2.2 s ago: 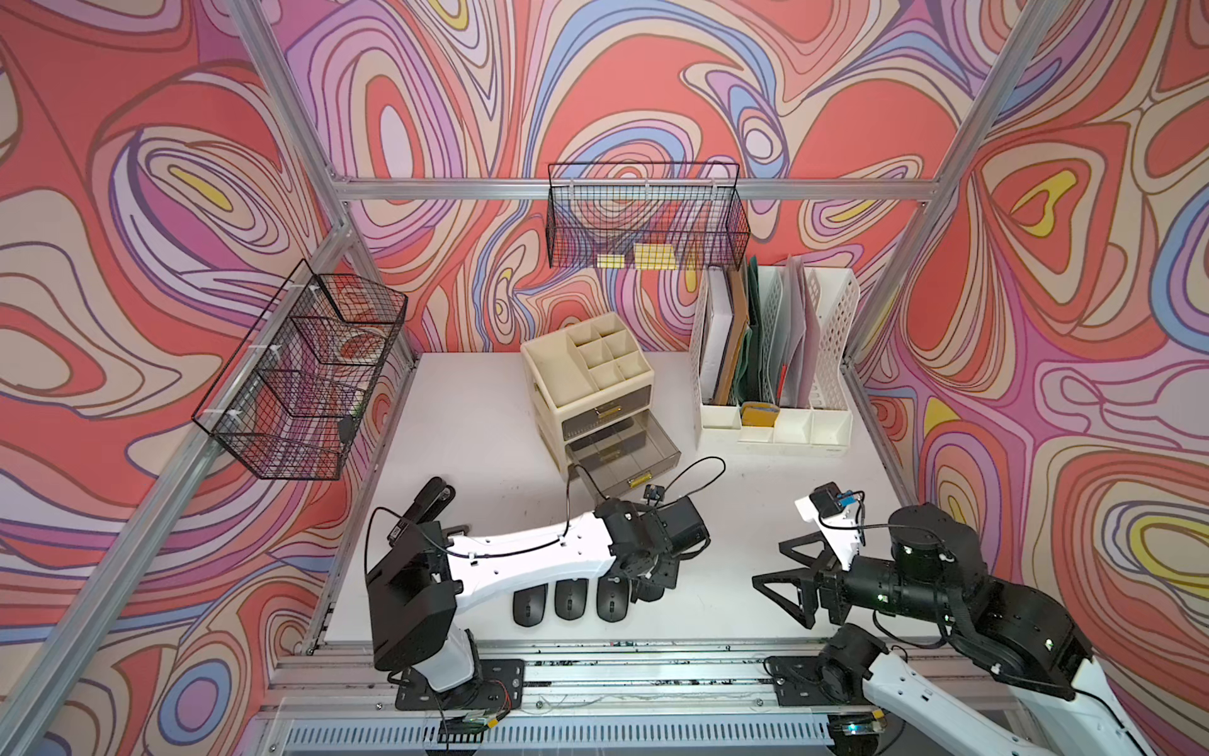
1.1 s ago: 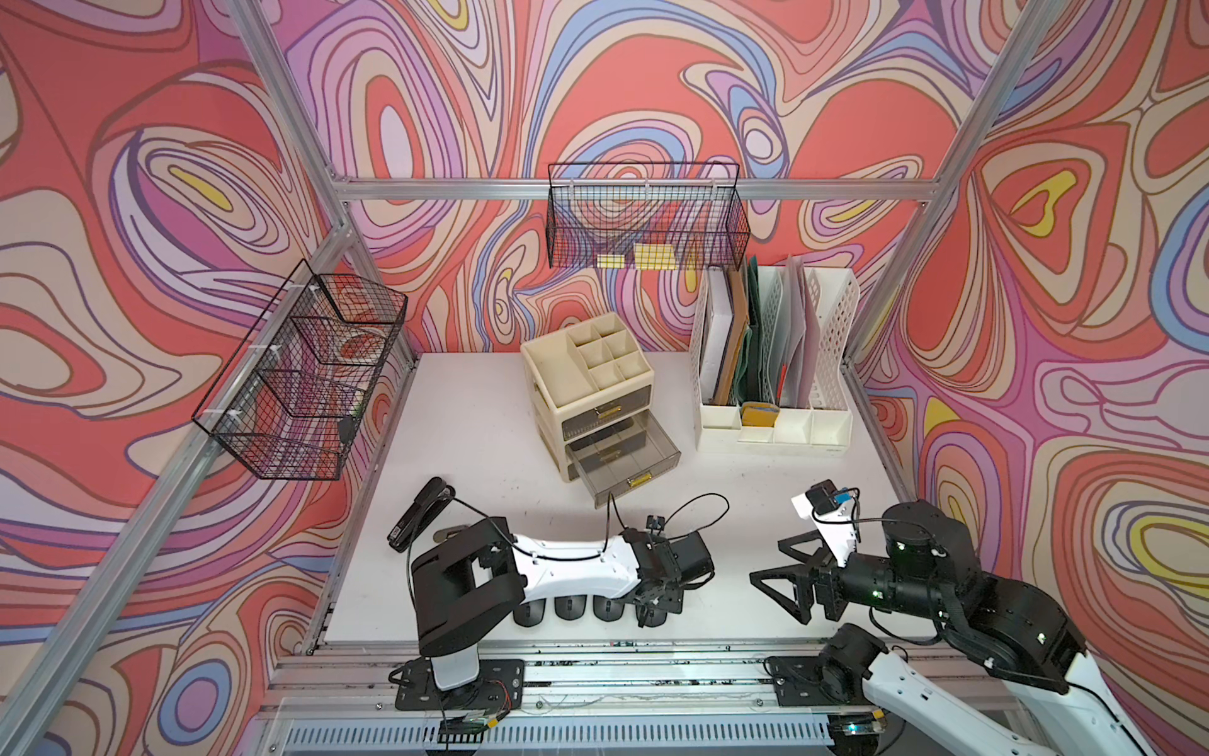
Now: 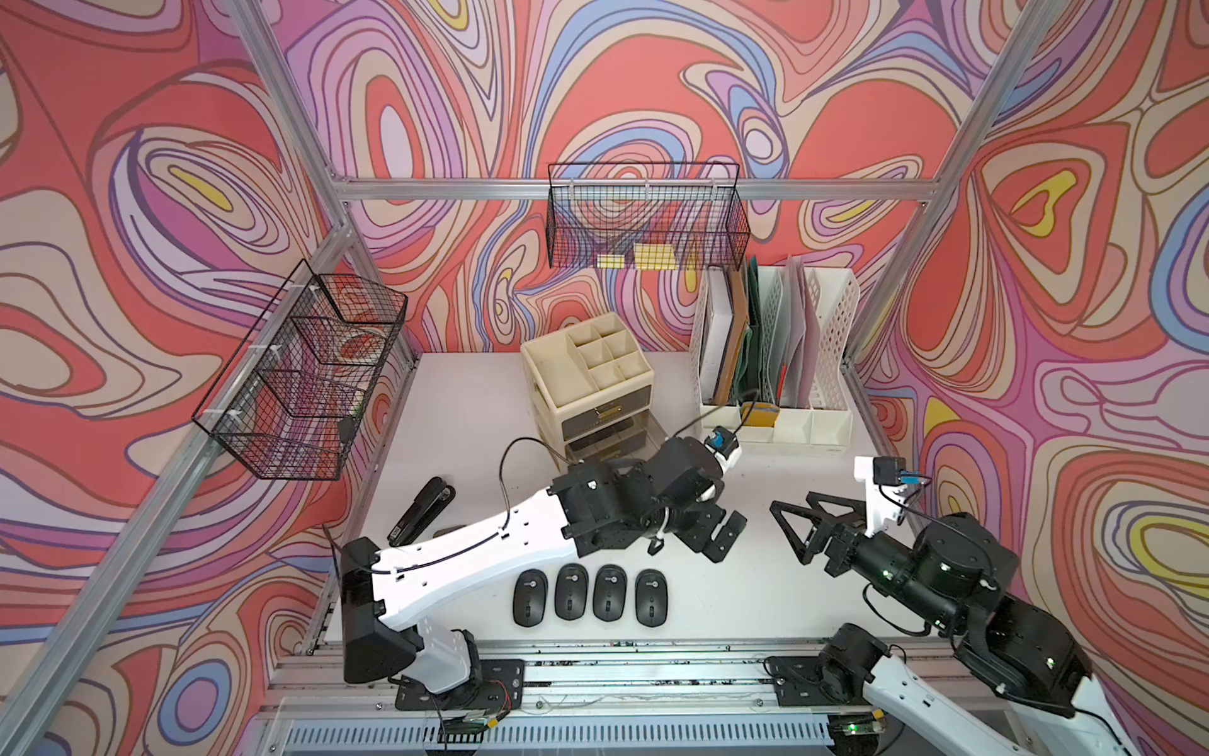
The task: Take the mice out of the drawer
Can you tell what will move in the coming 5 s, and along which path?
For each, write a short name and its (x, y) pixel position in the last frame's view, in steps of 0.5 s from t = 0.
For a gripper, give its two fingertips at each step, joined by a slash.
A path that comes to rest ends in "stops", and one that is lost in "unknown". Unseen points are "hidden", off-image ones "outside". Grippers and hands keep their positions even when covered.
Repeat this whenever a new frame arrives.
translucent drawer with gold handle: (622, 455) (622, 455) (622, 455) (622, 455) (622, 456) (622, 455) (617, 445) (608, 429) stops
robot's left gripper: (691, 486)/(741, 524) (605, 385)/(655, 408) (518, 353)/(568, 355) (514, 353)/(556, 348) (529, 352)/(568, 349) (536, 356)/(574, 354) (538, 357)/(576, 356) stops
robot's right gripper: (771, 503)/(806, 496) (717, 496)/(748, 503) (694, 497)/(716, 510) (671, 499)/(687, 510) (655, 488)/(660, 492) (647, 483)/(648, 484) (632, 465)/(633, 465) (618, 445)/(620, 445) (622, 441)/(630, 446) (620, 434)/(628, 440) (637, 459)/(644, 465)

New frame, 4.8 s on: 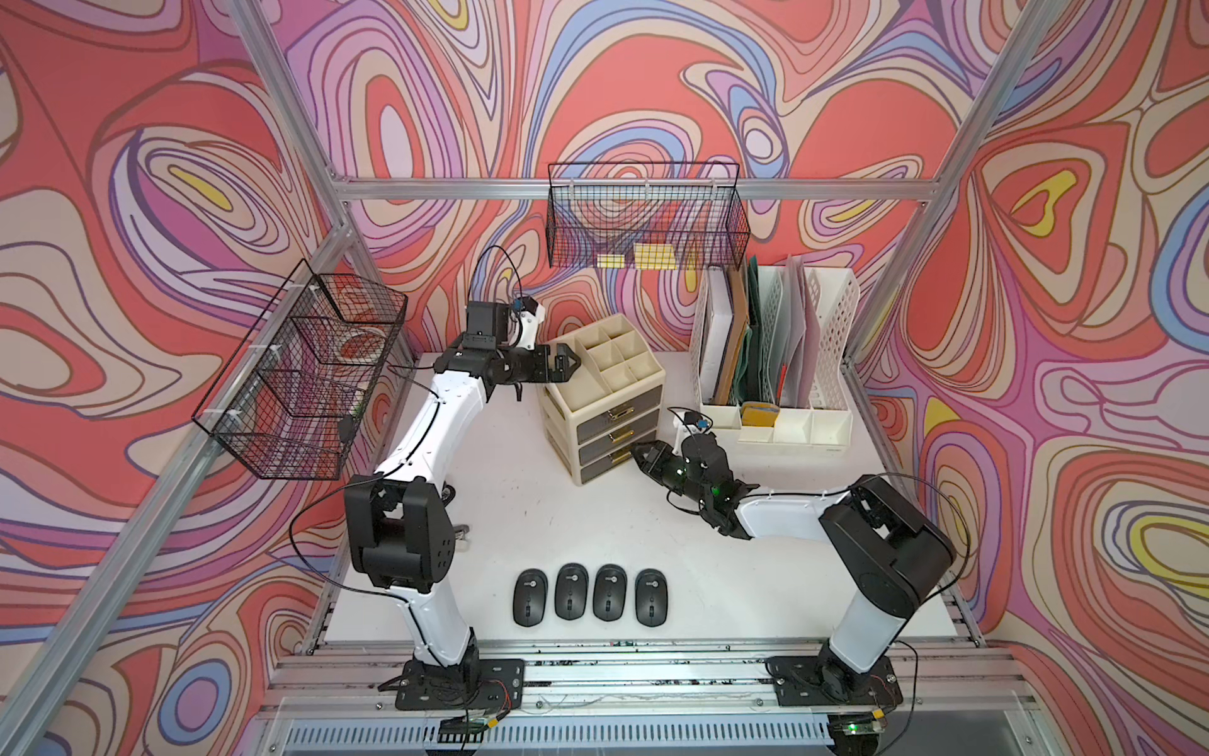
black computer mouse: hidden hidden hidden hidden hidden hidden hidden (614, 472) (623, 482) (629, 490) (631, 491)
translucent drawer with gold handle: (606, 440) (609, 441) (610, 442) (610, 442) (610, 442) (610, 442) (614, 447) (623, 458) (633, 469) (640, 476) (642, 478)
robot's right gripper: (630, 446)/(637, 452) (643, 454)/(649, 462) (634, 464)/(638, 473) (626, 455)/(628, 463) (625, 455)/(628, 464) (622, 450)/(624, 457) (629, 456)/(630, 461) (645, 472)/(646, 477) (655, 484)/(656, 488) (663, 495)/(664, 499) (669, 497)/(673, 515)

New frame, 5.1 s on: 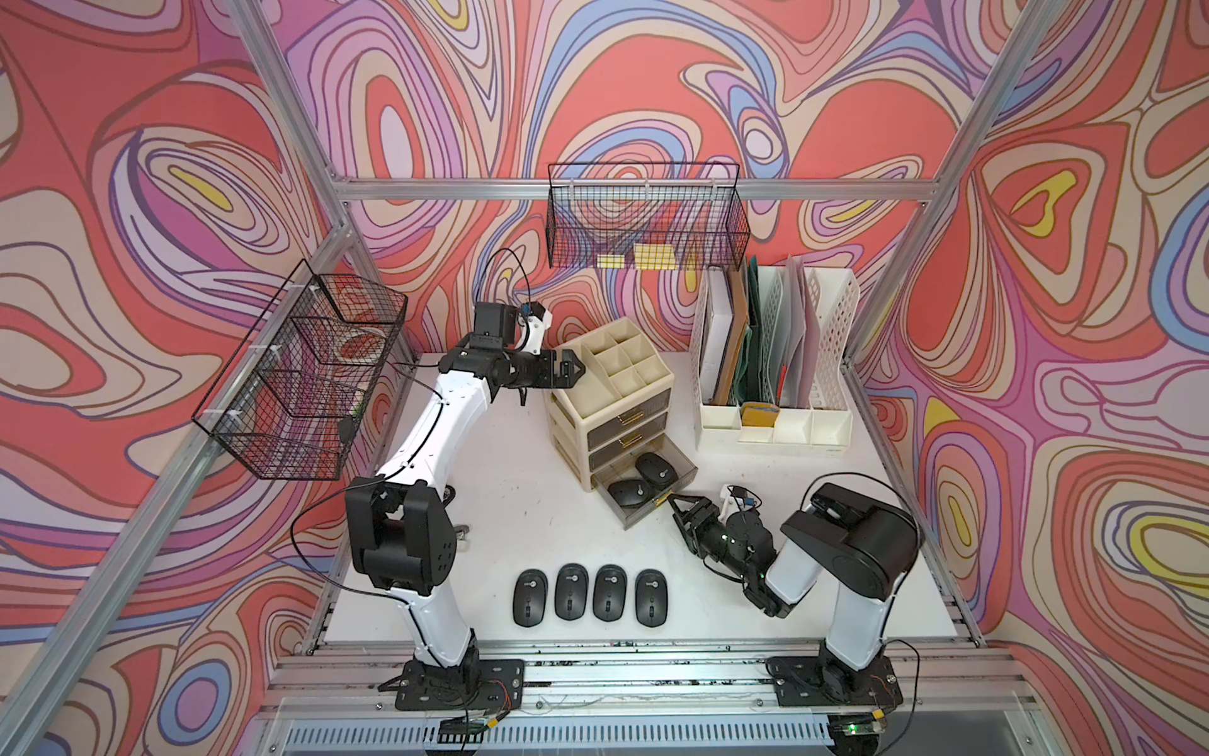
robot's left gripper: (545, 370)/(583, 370) (538, 365)/(579, 367) (509, 352)/(549, 351) (556, 348)/(600, 364) (607, 441)/(636, 464) (632, 461)/(654, 484) (639, 469)/(656, 492) (634, 473)/(653, 499) (628, 473)/(648, 501) stops
robot's right gripper: (669, 496)/(674, 515) (669, 462)/(687, 482) (677, 468)/(716, 475) (692, 477)/(734, 468) (720, 508)/(758, 488) (738, 528)/(774, 507) stops

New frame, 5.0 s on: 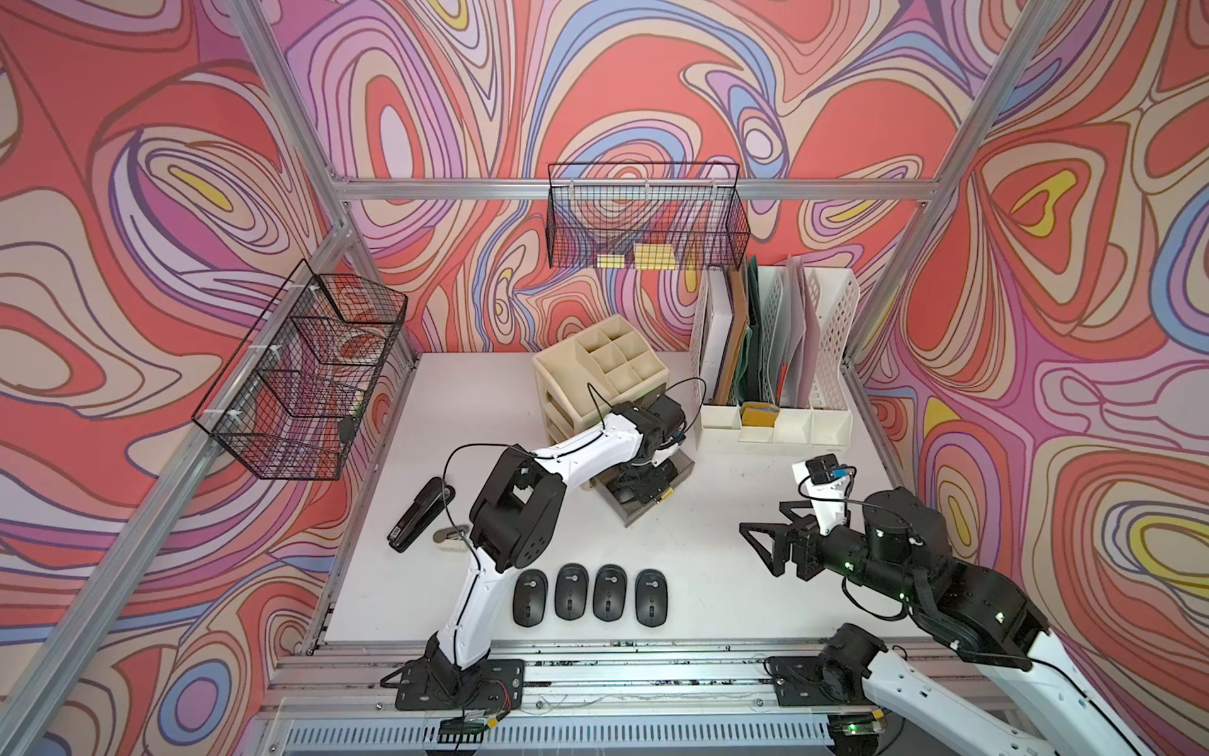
black computer mouse: (629, 490) (630, 488) (631, 487) (629, 485) (632, 482) (644, 502) (668, 544) (695, 586) (689, 599) stops
robot's left gripper: (622, 468)/(648, 498) (620, 474)/(642, 501) (621, 477)/(641, 502) (625, 474)/(643, 496) (632, 457)/(652, 480) (636, 467)/(665, 483) (658, 535)/(691, 544) (683, 570)/(718, 576) (675, 595)/(710, 599) (669, 597)/(704, 600) (662, 595)/(703, 599)
robot's right gripper: (741, 527)/(780, 507) (742, 526)/(782, 507) (743, 525)/(783, 506) (744, 525)/(783, 506) (744, 525)/(784, 506) (757, 541)/(792, 516) (789, 578)/(816, 543) (787, 591)/(814, 557) (780, 586)/(808, 553) stops

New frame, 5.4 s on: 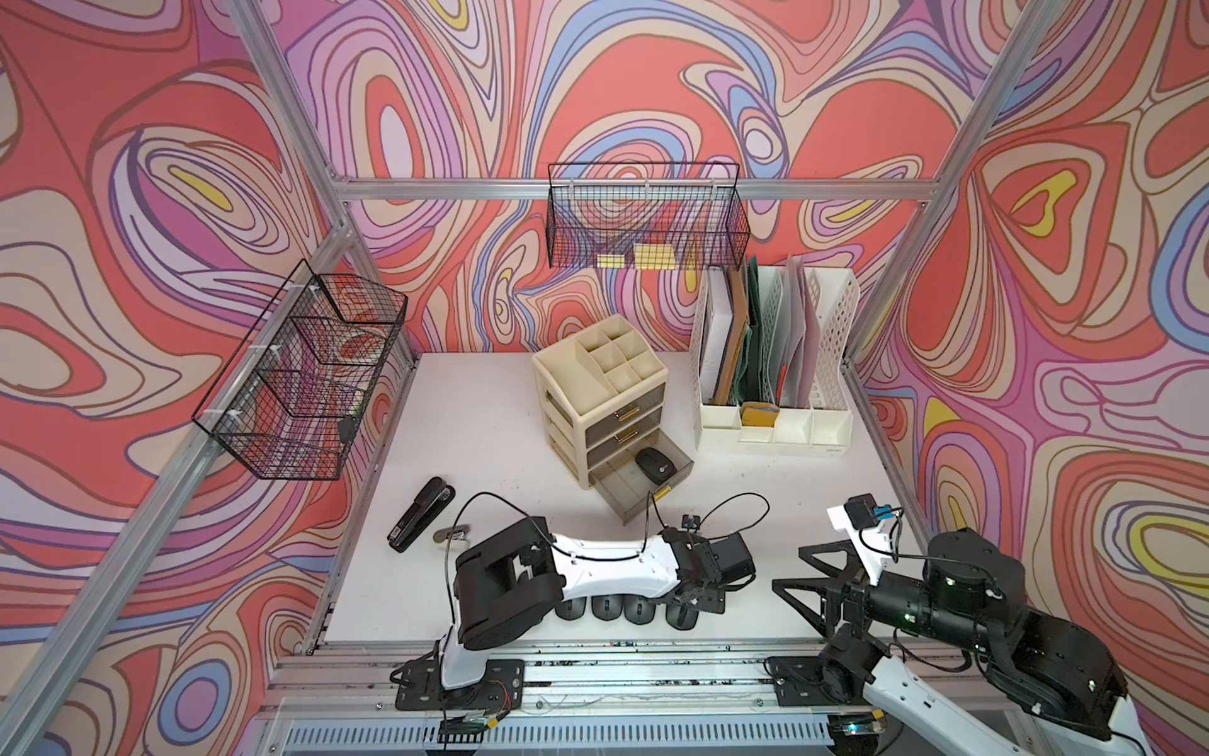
black computer mouse: (656, 465) (656, 465) hidden (656, 465) (656, 465) (656, 465) (655, 465) (649, 470) (635, 485) stops
robot's left gripper: (668, 588)/(712, 594) (688, 526)/(742, 546) (684, 469)/(714, 485) (683, 462)/(685, 463) (668, 462)/(670, 463) (664, 446)/(665, 448) (657, 442)/(659, 444) (647, 446)/(648, 448) (636, 463)/(637, 465) (637, 470)/(639, 471) (638, 461)/(649, 471)
robot's right gripper: (773, 584)/(799, 553) (773, 554)/(796, 523) (784, 516)/(819, 501) (789, 510)/(832, 500) (780, 508)/(825, 500) (789, 511)/(832, 502) stops

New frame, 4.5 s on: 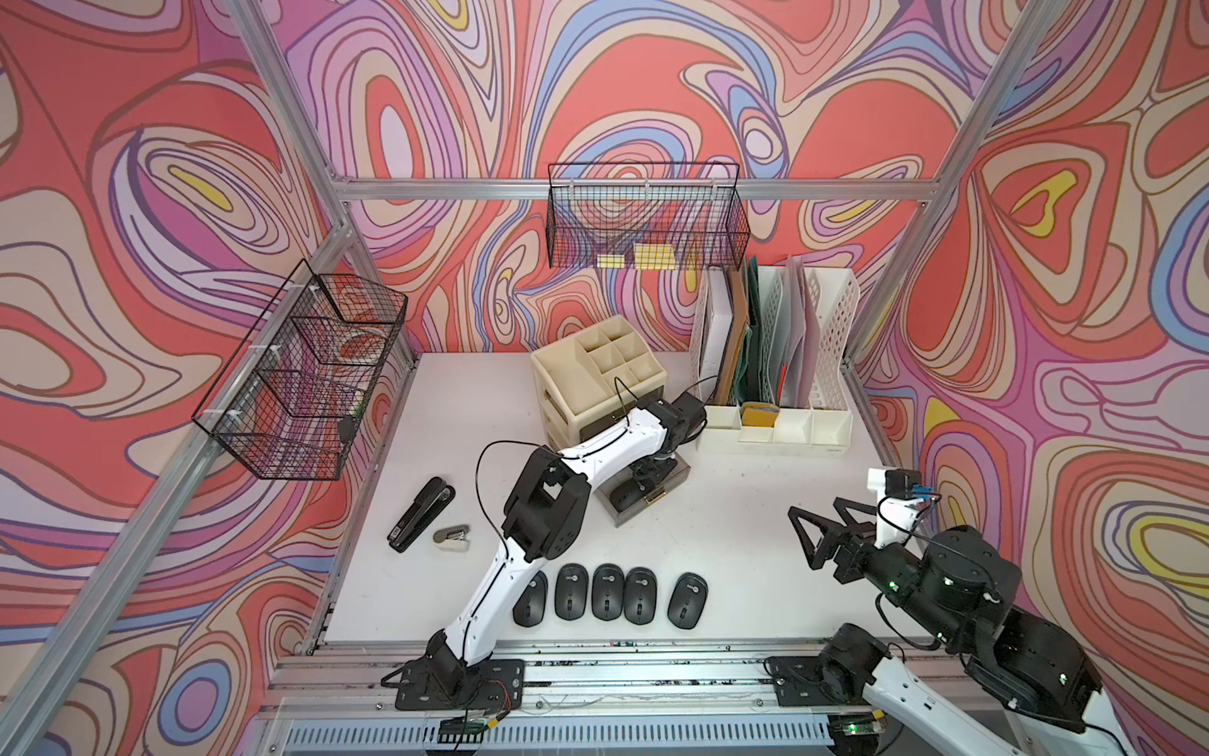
robot's left gripper: (638, 469)/(640, 471) (637, 462)/(648, 473) (628, 473)/(645, 495) (626, 479)/(643, 499) (629, 467)/(646, 484) (633, 460)/(654, 479) (628, 468)/(649, 488) (624, 468)/(647, 489) (626, 469)/(647, 488) (636, 467)/(657, 487) (651, 454)/(673, 476)

